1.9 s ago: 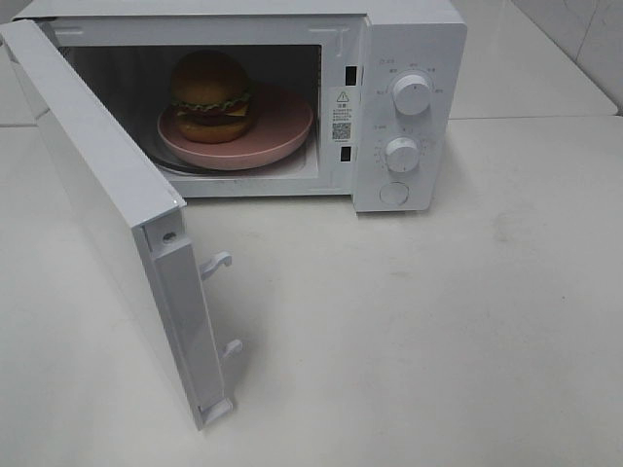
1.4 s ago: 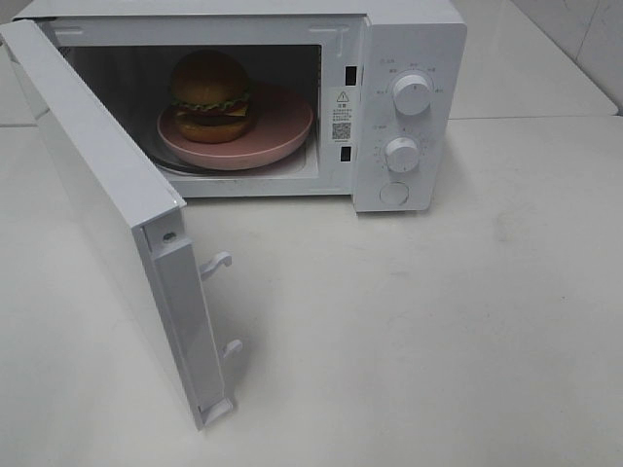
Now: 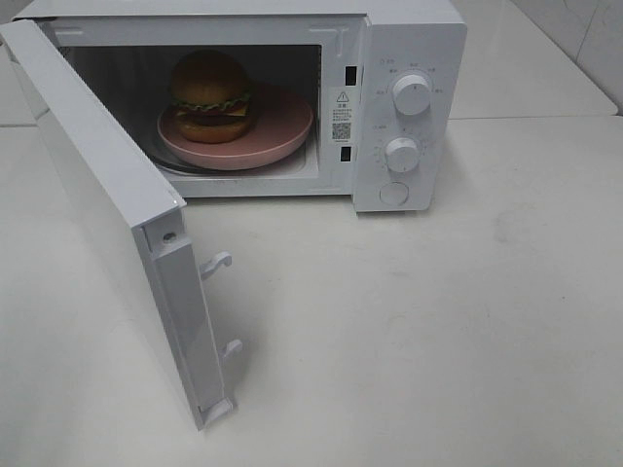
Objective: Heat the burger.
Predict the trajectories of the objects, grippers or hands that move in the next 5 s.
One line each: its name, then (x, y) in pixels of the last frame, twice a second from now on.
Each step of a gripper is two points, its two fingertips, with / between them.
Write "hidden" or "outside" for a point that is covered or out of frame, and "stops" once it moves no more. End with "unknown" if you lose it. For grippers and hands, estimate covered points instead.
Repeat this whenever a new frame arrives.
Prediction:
white microwave door: (113, 216) (113, 216) (113, 216) (113, 216) (113, 216) (126, 209) (166, 177) (193, 139) (198, 123) stops
left gripper: outside outside outside outside (1, 156)/(1, 219) (61, 164)/(75, 224) (135, 154)/(162, 201) (207, 119)/(245, 155) (256, 106)/(298, 136) (285, 107)/(329, 133) (297, 122)/(344, 150)

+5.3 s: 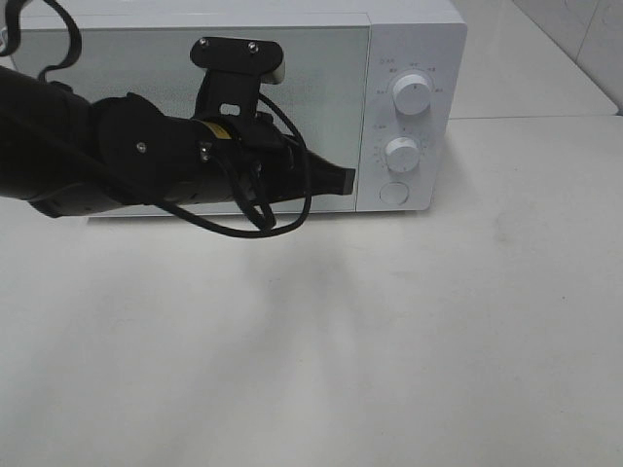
left gripper: (300, 148)/(349, 180) (233, 165)/(265, 215) (179, 178)/(198, 243) outside outside outside outside outside outside outside outside

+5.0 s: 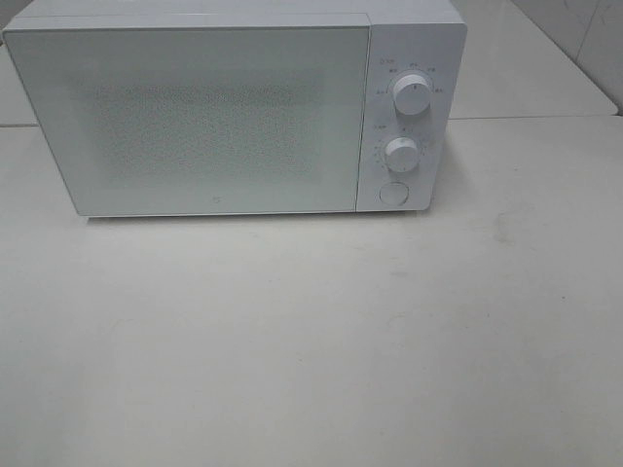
right gripper: outside outside outside outside outside (511, 91)/(594, 88) (454, 134)/(534, 130) (420, 181)/(494, 180) (403, 183)/(471, 184) (382, 165)/(445, 164) (376, 156)/(431, 155)

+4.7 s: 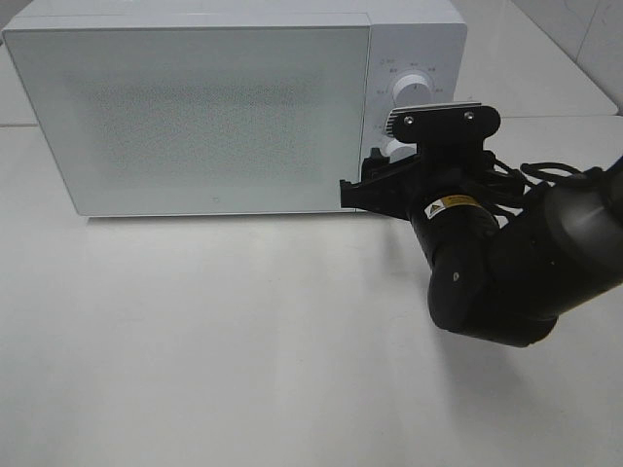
right gripper: (374, 158)/(434, 156) (378, 155)/(428, 154) (383, 152)/(422, 153) (385, 150)/(419, 154) (387, 148)/(418, 157) (392, 142)/(414, 163) (397, 140)/(409, 168) (403, 139)/(401, 169) (408, 140)/(395, 169) (412, 142)/(392, 168) (415, 144)/(390, 168)

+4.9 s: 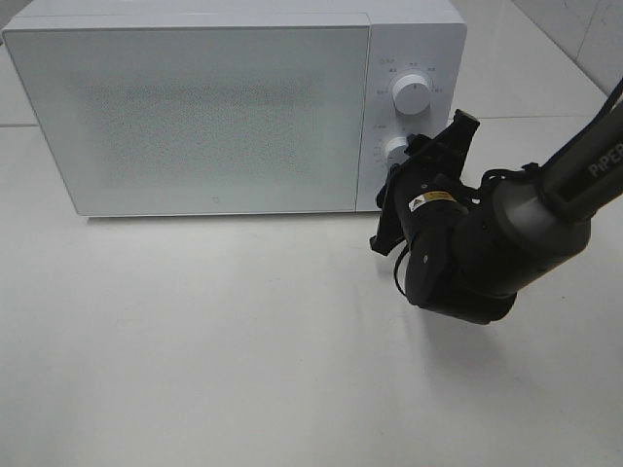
right gripper: (415, 144)/(390, 168) (415, 144)/(390, 168) (415, 140)/(395, 177) (420, 131)/(405, 196) (401, 150)/(399, 206) (378, 175)/(389, 214) (421, 271)/(426, 317) (481, 312)/(482, 370) (573, 327)/(568, 362) outside outside

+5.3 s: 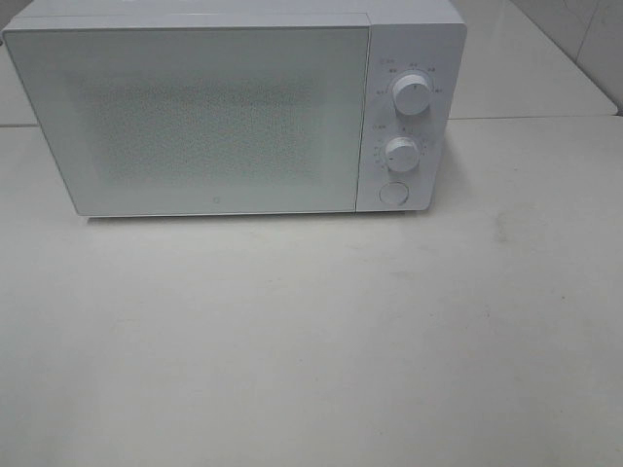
right gripper: outside outside outside outside (585, 80)/(589, 102) (539, 77)/(552, 105) (515, 129)/(530, 159) (463, 188)/(502, 203) (415, 220)/(469, 227) (396, 215)/(439, 229) (408, 215)/(428, 245)

